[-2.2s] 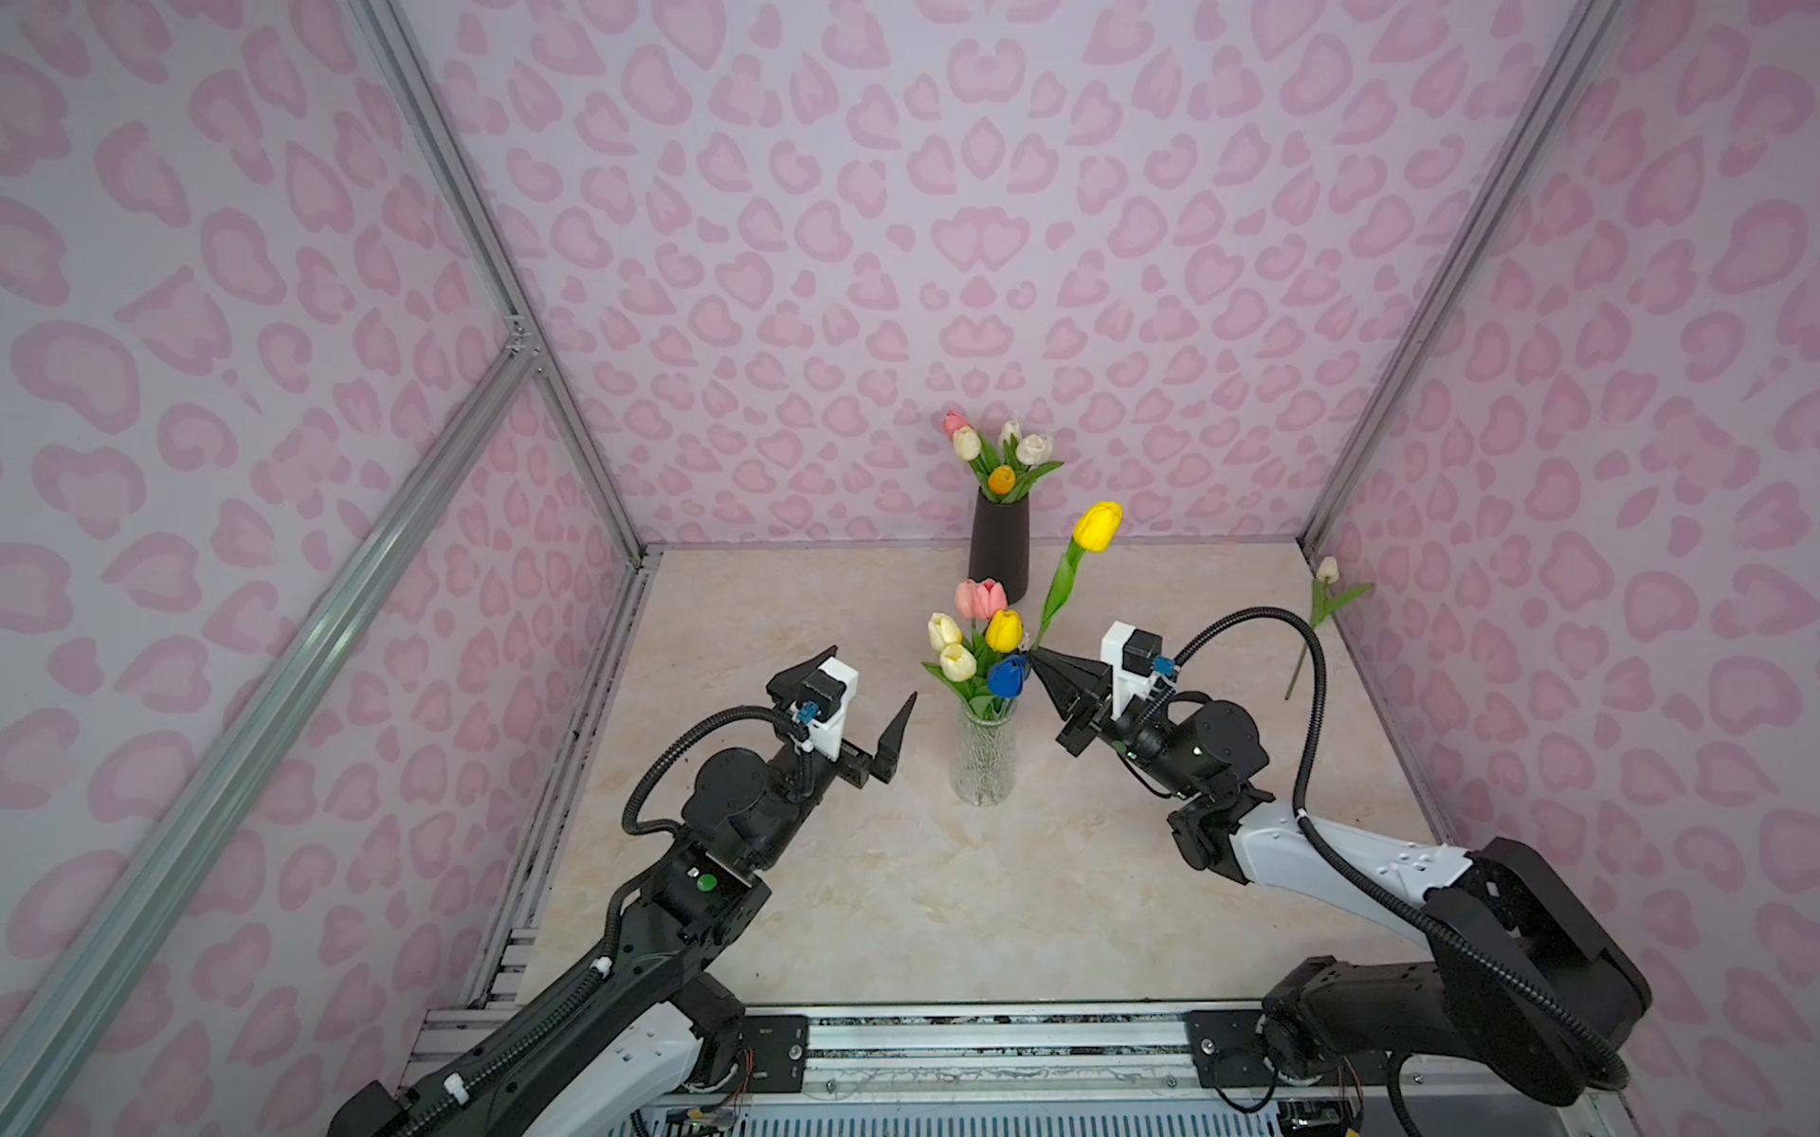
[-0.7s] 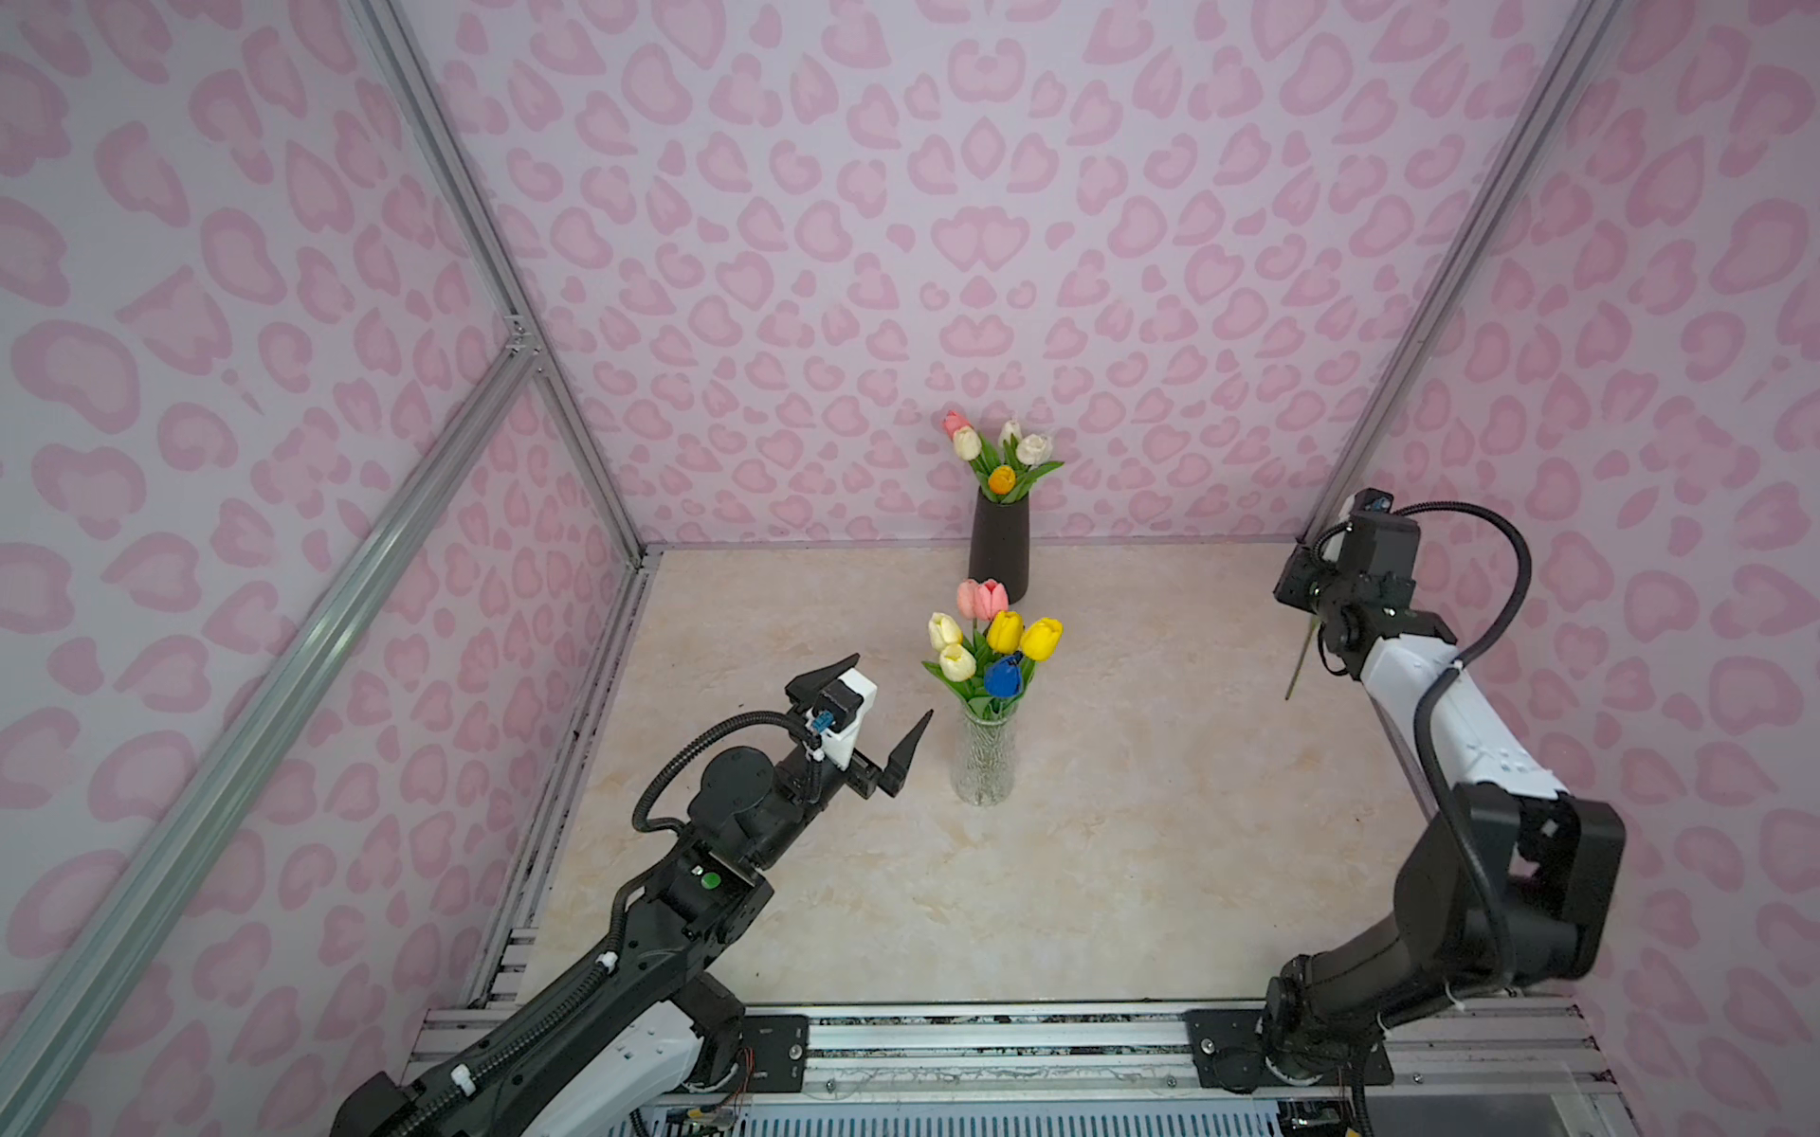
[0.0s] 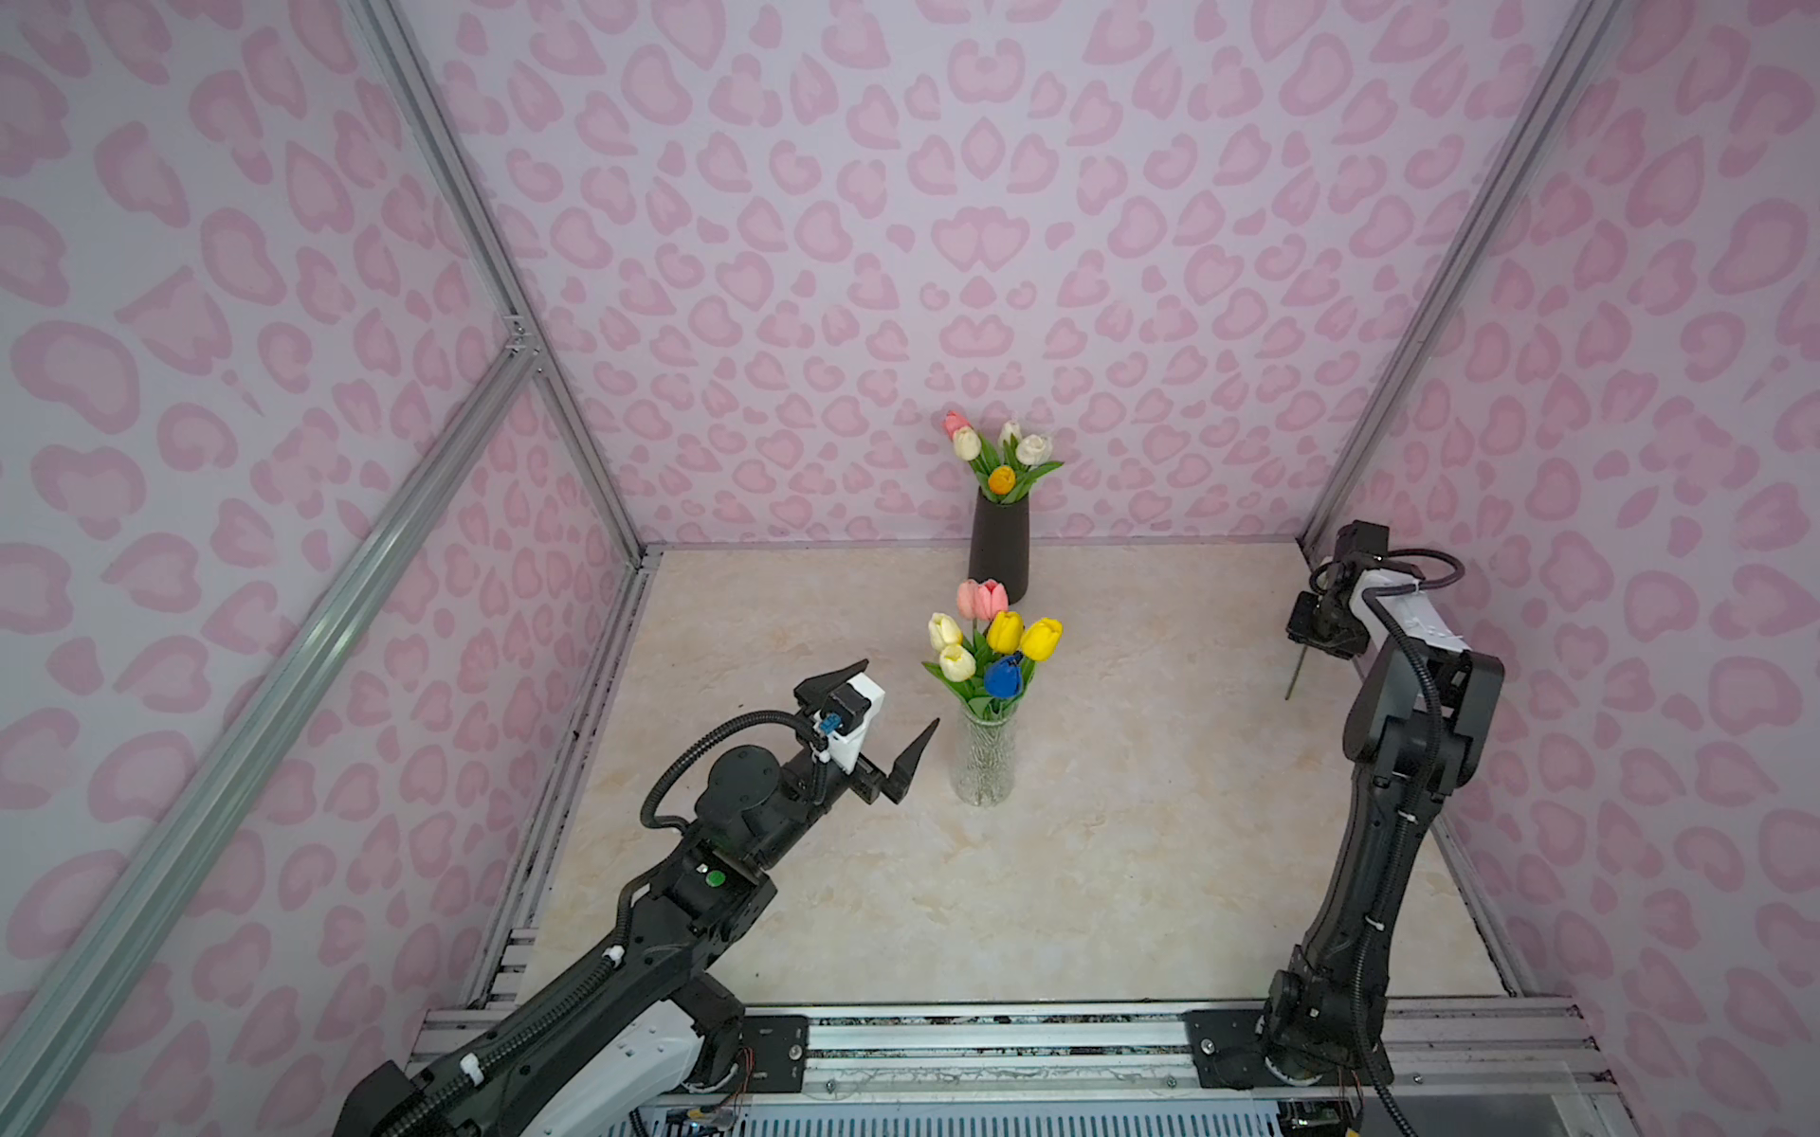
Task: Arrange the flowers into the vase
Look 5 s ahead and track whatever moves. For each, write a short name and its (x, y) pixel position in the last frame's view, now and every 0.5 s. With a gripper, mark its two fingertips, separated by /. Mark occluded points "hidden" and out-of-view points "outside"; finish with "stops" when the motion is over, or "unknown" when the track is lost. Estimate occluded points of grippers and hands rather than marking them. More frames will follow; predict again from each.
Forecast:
white tulip: (1317, 623) (1302, 623) (1207, 616) (1111, 610) (1103, 566) (1081, 587) (1058, 608) (1042, 612) (1039, 620) (1034, 674) (1038, 701)
robot's right gripper: (1299, 639)/(1326, 648) (1290, 639)/(1291, 639) (1216, 676)/(1217, 676) (1108, 656)/(1110, 656) (1098, 622)/(1099, 621) (1066, 668)/(1067, 666) (1047, 630)/(1048, 630) (1034, 627)/(1035, 626) (1035, 631)/(1036, 630) (1016, 662)/(1029, 650) (1052, 648)/(1056, 645)

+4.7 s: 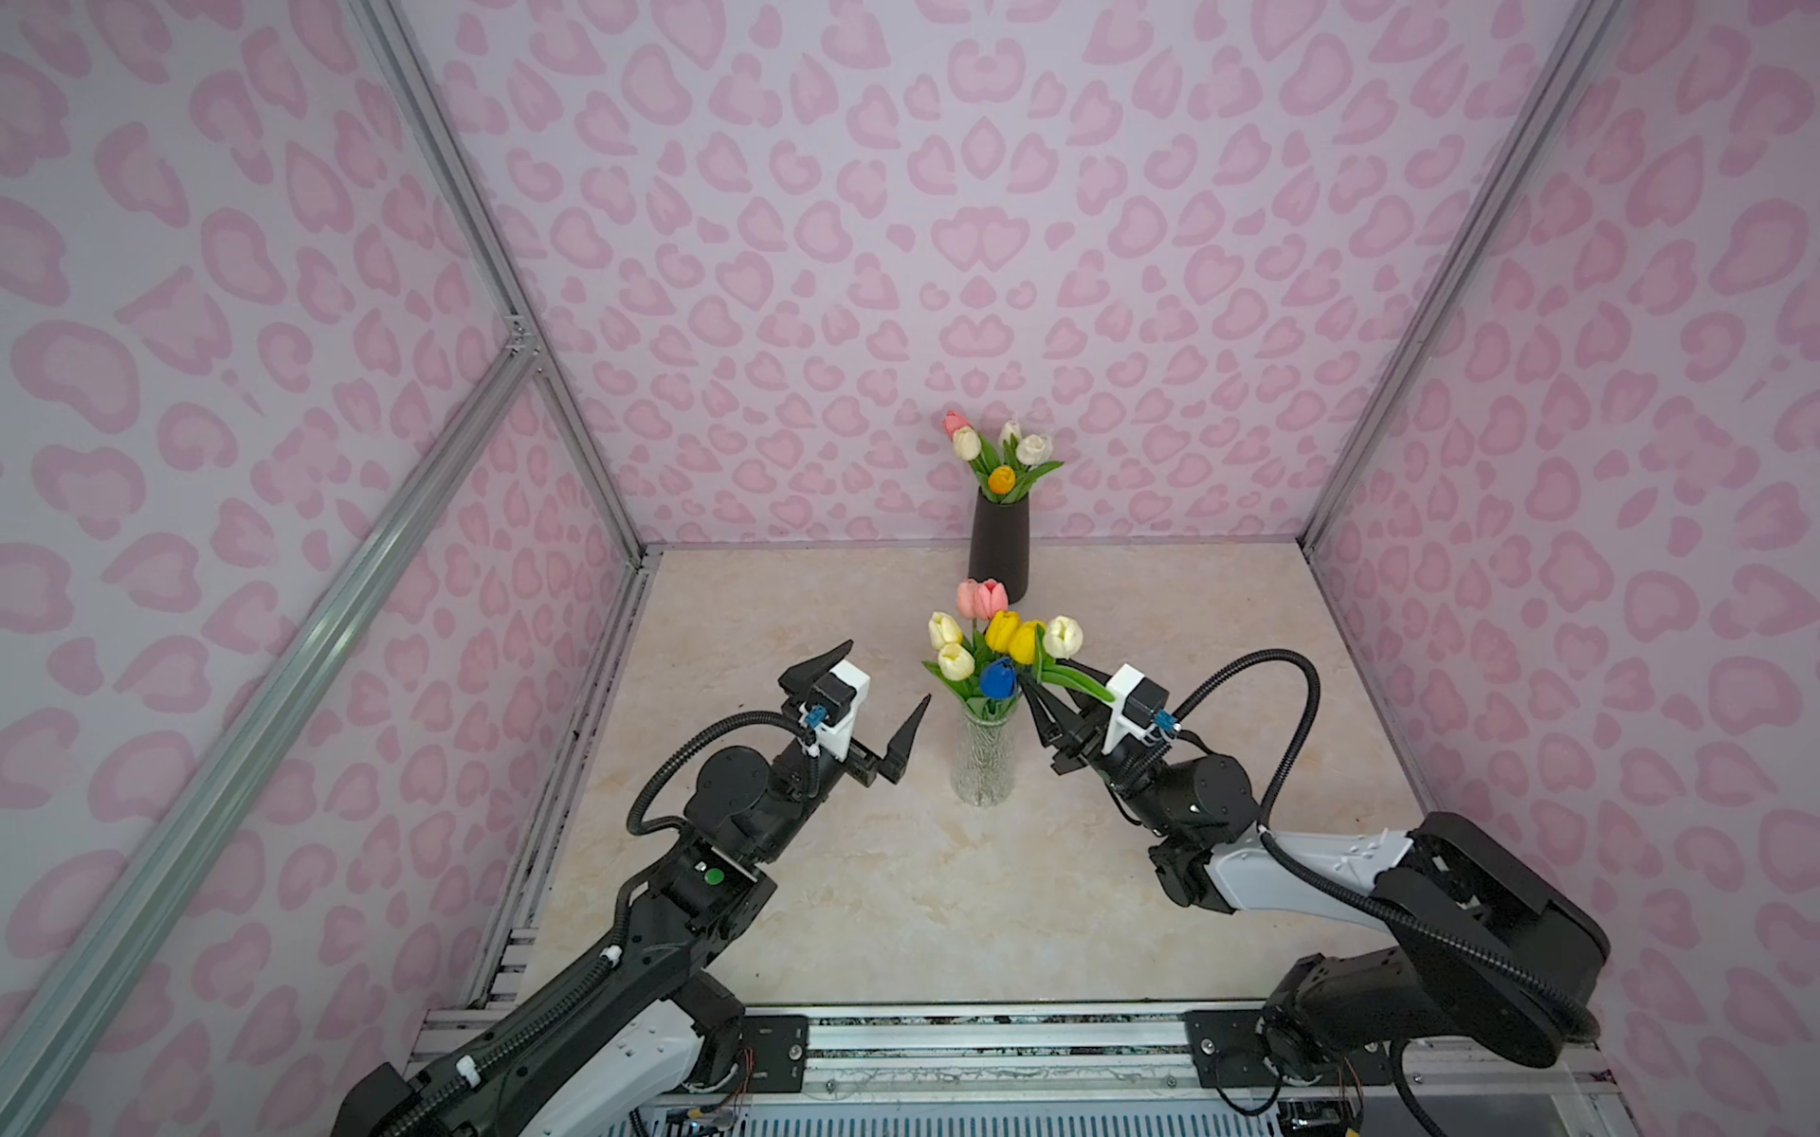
yellow tulip: (1004, 705) (1004, 699) (999, 700) (1004, 705) (1004, 705) (1004, 705) (1007, 702) (1007, 702) (970, 665) (924, 566) (899, 525)
white tulip: (1032, 699) (1041, 702) (1029, 706) (1027, 711) (1027, 713) (1027, 713) (1029, 711) (1029, 711) (992, 671) (946, 569) (915, 526)
clear glass vase with tulips: (984, 753) (984, 753) (984, 753) (984, 753) (984, 753) (984, 753) (984, 753) (984, 753) (947, 716) (908, 620) (889, 579)
robot's left gripper: (853, 644)/(927, 695) (858, 648)/(930, 699) (860, 648)/(932, 699) (872, 669)/(937, 723) (924, 689)/(975, 749) (959, 684)/(1005, 741) (985, 689)/(1020, 737) (983, 692)/(1013, 735) (945, 655)/(978, 694) (899, 557)/(933, 585) (875, 516)/(910, 538)
robot's right gripper: (1023, 672)/(1046, 650) (1034, 652)/(1040, 647) (1006, 670)/(1014, 662) (1032, 682)/(1078, 633) (1087, 660)/(1143, 609) (1073, 671)/(1127, 623) (1076, 668)/(1131, 621) (1073, 671)/(1127, 622) (1083, 674)/(1138, 623) (1087, 677)/(1144, 628) (1101, 680)/(1159, 632)

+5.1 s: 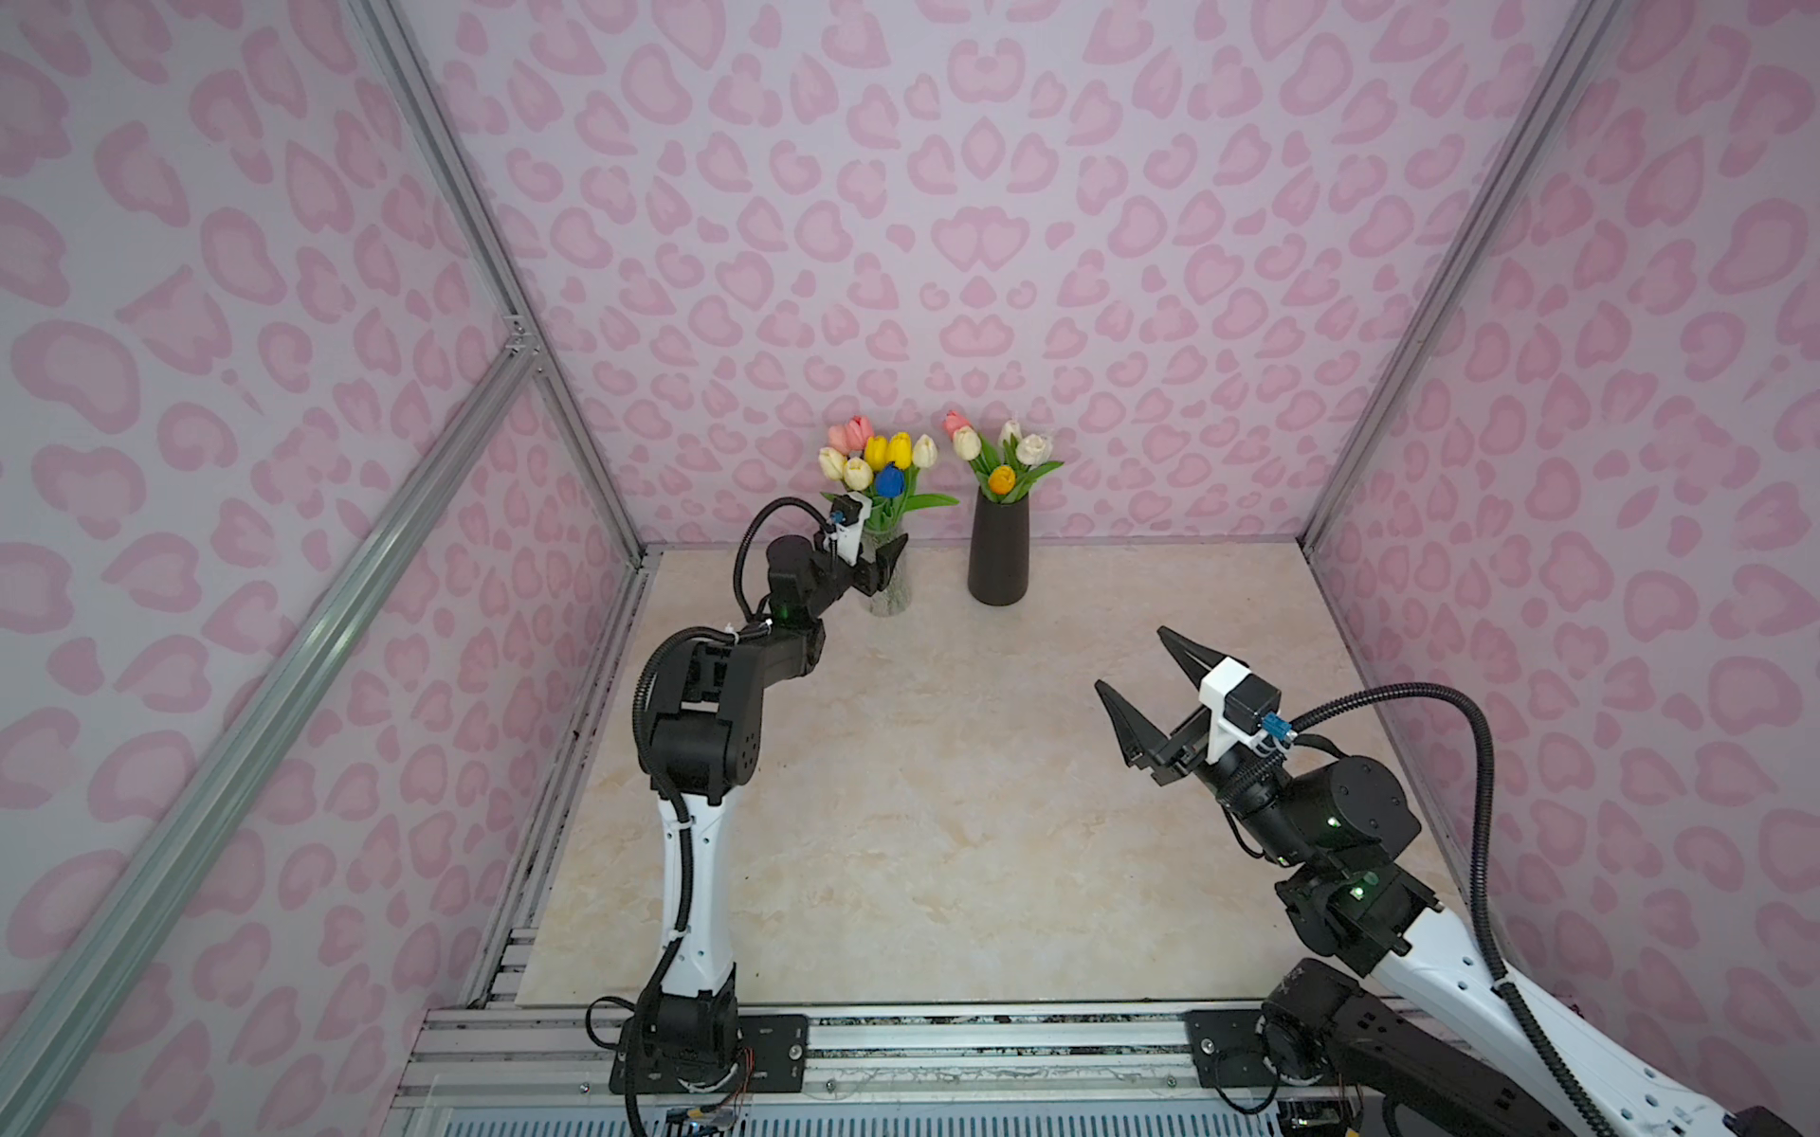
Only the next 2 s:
robot's left gripper: (872, 514)/(907, 535) (856, 492)/(909, 524) (851, 524)/(903, 559) (831, 534)/(888, 571) (717, 657)/(798, 657)
robot's right gripper: (1099, 680)/(1156, 632) (1074, 674)/(1130, 626) (1084, 671)/(1142, 623) (1075, 662)/(1136, 617) (1142, 646)/(1214, 636)

